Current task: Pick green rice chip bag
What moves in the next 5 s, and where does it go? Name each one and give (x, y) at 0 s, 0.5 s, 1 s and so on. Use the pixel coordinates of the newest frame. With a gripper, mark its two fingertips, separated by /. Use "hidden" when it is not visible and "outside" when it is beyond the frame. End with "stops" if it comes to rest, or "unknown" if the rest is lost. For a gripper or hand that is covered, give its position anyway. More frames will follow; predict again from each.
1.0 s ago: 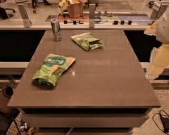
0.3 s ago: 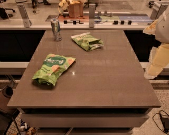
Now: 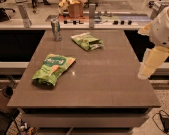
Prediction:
robot gripper: (142, 77)/(138, 32) (122, 76)/(124, 34) (104, 73)/(111, 35) (89, 76)/(100, 40) (80, 77)/(93, 43) (74, 77)/(88, 44) (68, 79)/(83, 45) (58, 82)/(75, 48) (50, 84)/(66, 51) (40, 86)/(58, 54) (30, 88)/(50, 57)

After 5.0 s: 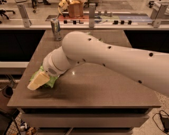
green rice chip bag: (51, 71) (48, 72) (48, 71) (47, 71) (46, 70) (49, 67) (59, 59) (66, 56) (74, 52) (77, 46) (78, 40)
robot gripper: (30, 88)/(50, 57) (30, 84)/(45, 59) (30, 80)/(41, 62) (31, 77)/(39, 64) (31, 74)/(38, 63) (35, 69)/(41, 60) (49, 61)/(53, 53) (59, 54)/(61, 49) (69, 47)/(69, 44) (72, 39)/(73, 36) (74, 31)/(75, 28)

